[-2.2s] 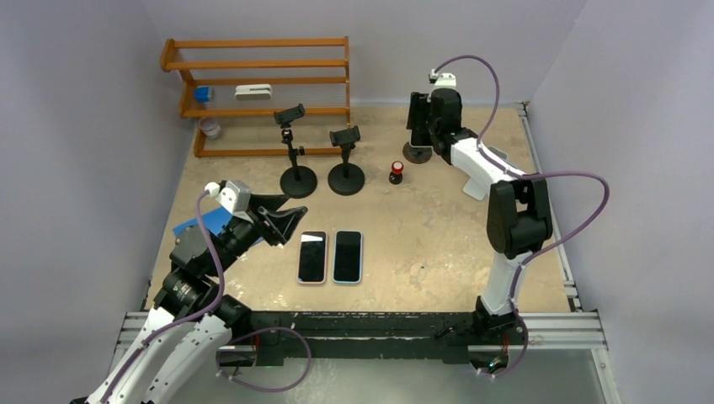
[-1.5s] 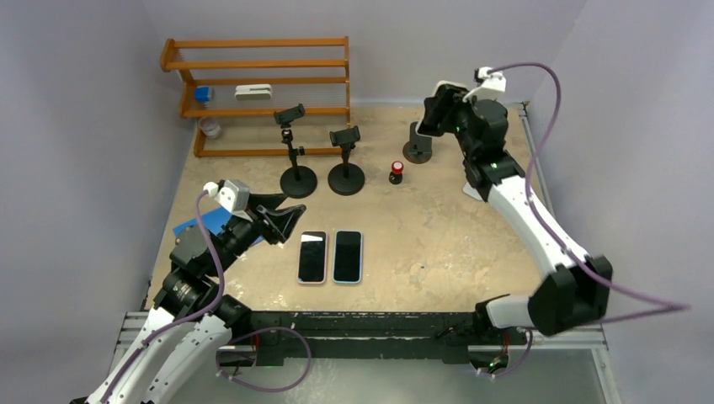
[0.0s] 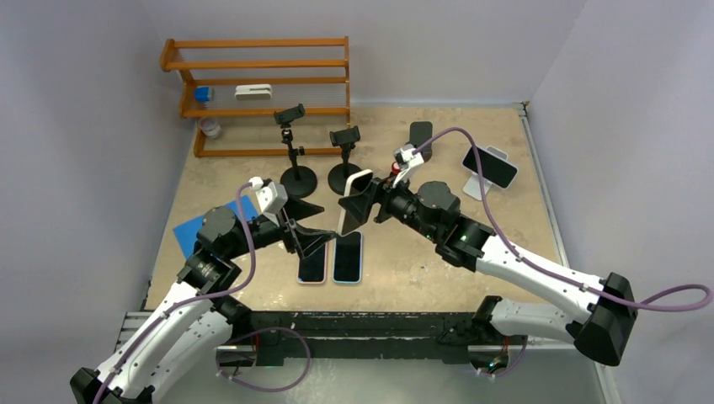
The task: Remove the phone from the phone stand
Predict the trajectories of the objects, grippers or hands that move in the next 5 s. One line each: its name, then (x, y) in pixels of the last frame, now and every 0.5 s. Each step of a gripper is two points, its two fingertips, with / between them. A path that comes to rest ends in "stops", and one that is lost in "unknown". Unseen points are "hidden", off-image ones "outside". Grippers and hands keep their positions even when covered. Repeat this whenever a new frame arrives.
phone in cream-white case: (355, 202) (343, 200) (334, 199) (332, 198) (330, 197) (332, 209) (335, 224) (337, 239) (338, 251) stops
robot's left gripper: (325, 209)/(335, 232) (326, 209)/(338, 229) (326, 210)/(336, 224) (326, 210)/(331, 216) (326, 212)/(328, 214) (323, 214)/(325, 216) (327, 227)/(328, 230) (333, 257)/(332, 261) stops
robot's right gripper: (341, 199)/(361, 190) (326, 200)/(347, 191) (317, 199)/(339, 190) (315, 195)/(339, 188) (314, 193)/(339, 187) (310, 195)/(338, 184) (344, 232)/(360, 203) (360, 266)/(362, 227) (346, 266)/(345, 237) (339, 264)/(338, 241) (335, 258)/(334, 241)

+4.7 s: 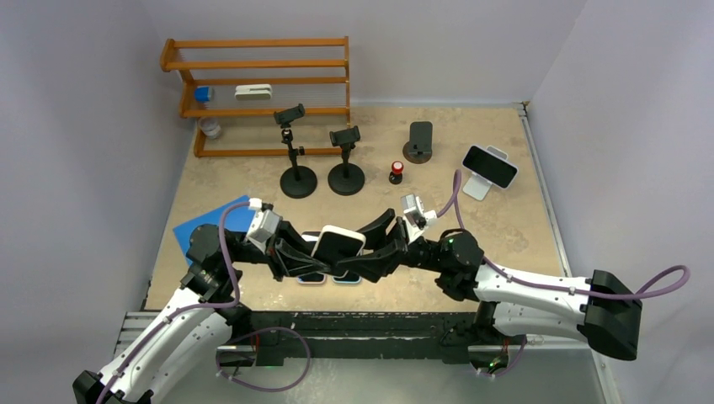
phone in cream-white case: (338, 250) (339, 248) (339, 247) (339, 243) (345, 240) (363, 236) (379, 237) (382, 245) (380, 248) (380, 251) (381, 263)
robot's left gripper: (332, 261)/(331, 264) (333, 259)/(332, 262) (333, 259)/(332, 262) (333, 256)/(332, 260) (332, 235)/(332, 257) (303, 194)/(320, 211) (284, 188)/(308, 185) (272, 186)/(299, 187) (291, 190)/(318, 198) stops
robot's right gripper: (337, 261)/(336, 241) (335, 257)/(334, 240) (336, 254)/(335, 238) (333, 248)/(333, 243) (337, 246)/(338, 243) (357, 224)/(358, 222) (375, 235)/(377, 234) (381, 243)/(383, 242) (379, 245)/(381, 245) (377, 247)/(378, 247) (378, 261)/(380, 261)

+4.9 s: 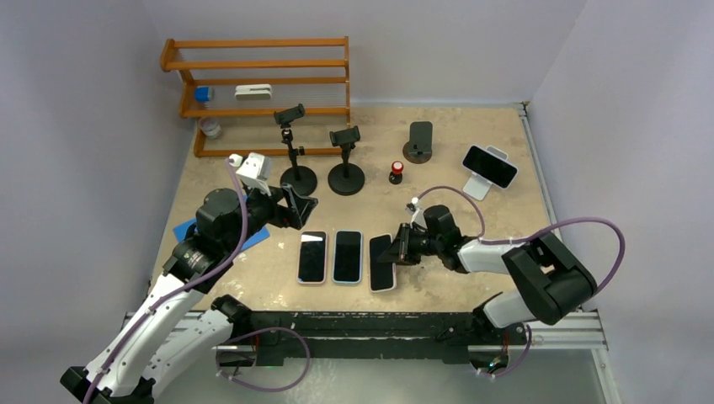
robot's right gripper: (378, 259)/(380, 260) (377, 259)/(378, 260) (377, 257)/(378, 258) (378, 255)/(379, 255) (376, 247)/(383, 251) (384, 242)/(392, 246) (391, 245)/(400, 249) (393, 253)/(401, 257) (386, 262)/(395, 266) (407, 166)/(432, 172) (399, 122)/(430, 134)

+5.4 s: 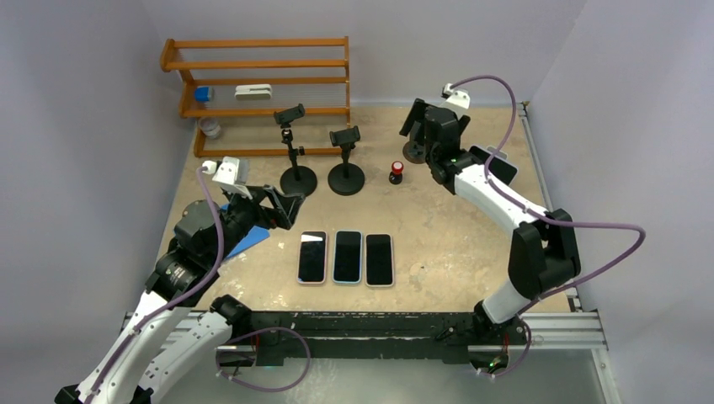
dark phone stand with round base: (418, 143) (418, 143) (418, 143) (418, 143) (418, 143) (418, 143) (410, 142) (389, 141) (376, 142) (377, 147) (378, 153)
robot's right gripper: (410, 119)/(441, 129) (407, 132)/(437, 136) (411, 129)/(440, 133) (409, 127)/(438, 130) (408, 132)/(436, 134) (410, 131)/(433, 133) (409, 130)/(431, 131) (379, 128)/(401, 127) (370, 129)/(392, 127) (369, 136)/(391, 134) (368, 142)/(393, 141)

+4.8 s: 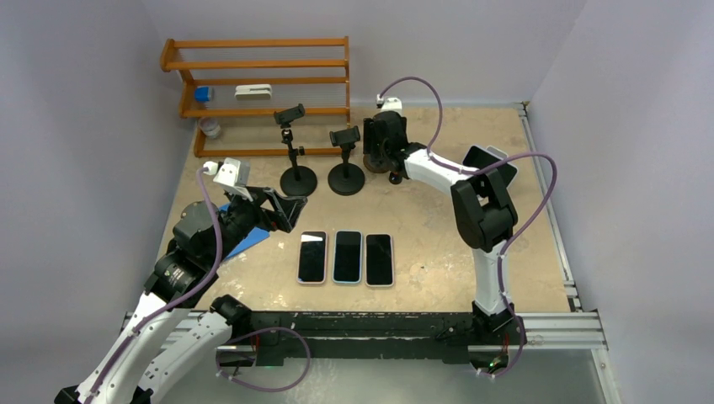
robot's left gripper: (275, 188)/(306, 197) (275, 188)/(306, 197) (275, 188)/(306, 197) (281, 188)/(311, 199) (286, 192)/(314, 205) (287, 193)/(315, 208) stops
robot's right gripper: (370, 141)/(391, 140) (367, 144)/(396, 143) (383, 98)/(415, 104) (441, 108)/(468, 122) (495, 149)/(511, 172) (507, 146)/(524, 171) (504, 135)/(526, 158) (509, 139)/(530, 158) (506, 132)/(532, 143) (492, 142)/(516, 151) (488, 142)/(511, 150)

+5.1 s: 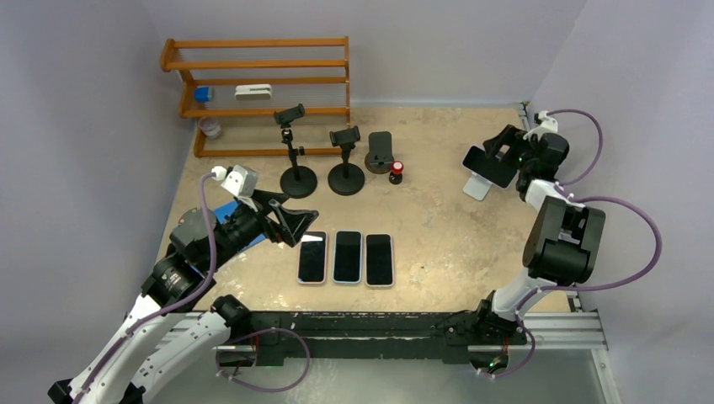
black phone with thin pale edge: (490, 166) (490, 166) (488, 166) (488, 168) (485, 169) (479, 170) (475, 173) (472, 173) (465, 172) stops
white phone stand: (484, 174) (484, 174) (484, 175) (484, 177) (481, 180) (475, 182) (469, 182) (466, 181) (462, 181) stops
robot's right gripper: (485, 142)/(508, 149) (486, 146)/(504, 152) (485, 147)/(502, 152) (484, 151)/(502, 156) (488, 155)/(502, 158) (486, 158)/(497, 161) (482, 163)/(487, 165) (478, 163)/(485, 165) (470, 160)/(471, 160) stops

